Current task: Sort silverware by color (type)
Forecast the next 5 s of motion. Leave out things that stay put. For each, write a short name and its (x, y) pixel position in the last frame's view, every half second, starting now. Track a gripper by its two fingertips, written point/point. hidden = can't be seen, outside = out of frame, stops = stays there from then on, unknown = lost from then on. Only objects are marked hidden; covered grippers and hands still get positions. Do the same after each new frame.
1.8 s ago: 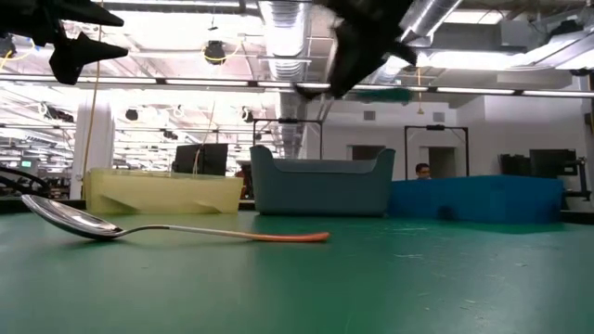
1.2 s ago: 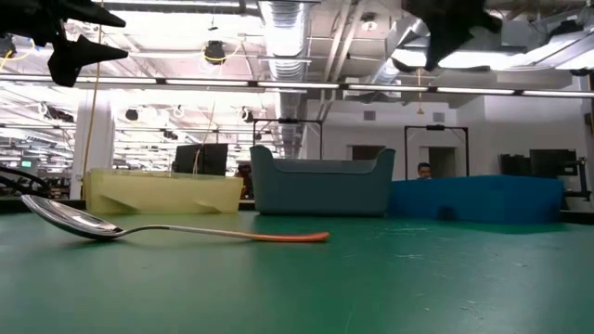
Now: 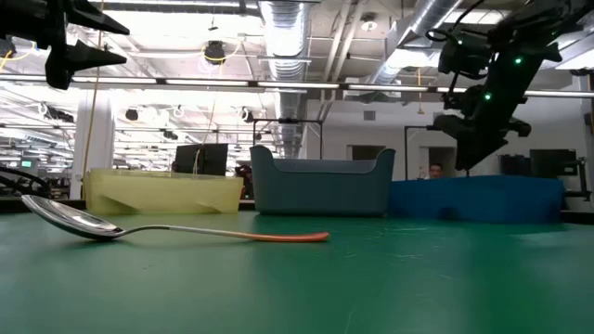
spoon with orange handle: (169, 226) (169, 226) (169, 226) (169, 226) (169, 226) (169, 226) (169, 226) (194, 228) (188, 183) (175, 130) (175, 95)
robot's left gripper: (127, 60)/(130, 35) (128, 57)/(127, 30) (125, 49)/(118, 18) (123, 47)/(115, 15) (122, 51)/(115, 20) (122, 53)/(113, 22) (122, 53)/(114, 23) (122, 54)/(115, 24) stops
robot's right gripper: (458, 170)/(466, 170) (391, 118)/(401, 125) (323, 26)/(327, 42) (226, 5)/(237, 23) (149, 150)/(184, 152) (145, 180)/(177, 178) (133, 262)/(168, 248) (174, 264)/(176, 264) (197, 243)/(198, 243) (143, 132)/(144, 132) (157, 84)/(158, 84)

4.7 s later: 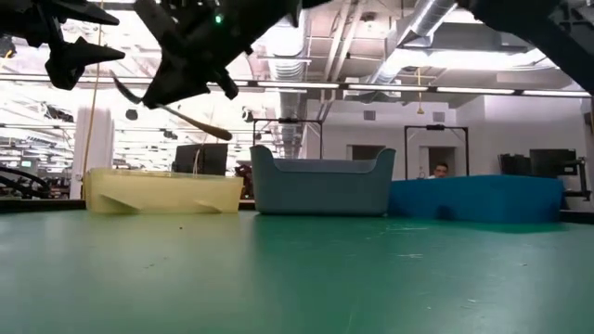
spoon with orange handle: (170, 109) (178, 94) (184, 109) (186, 131) hidden hidden hidden hidden hidden hidden hidden
robot's left gripper: (124, 56)/(119, 27) (126, 57)/(123, 29) (126, 59)/(125, 30) (126, 61)/(126, 33) (126, 61)/(126, 33) (124, 70)/(124, 44) (129, 38)/(123, 7) (143, 60)/(135, 27) (145, 74)/(138, 42) (146, 74)/(139, 44) (145, 82)/(139, 53)
robot's right gripper: (144, 100)/(145, 101) (167, 75)/(167, 75) (173, 92)/(174, 92) (174, 122)/(177, 123) (177, 117)/(187, 120) outside outside outside (474, 50)/(472, 65) (471, 80)/(467, 94) (471, 81)/(467, 94)

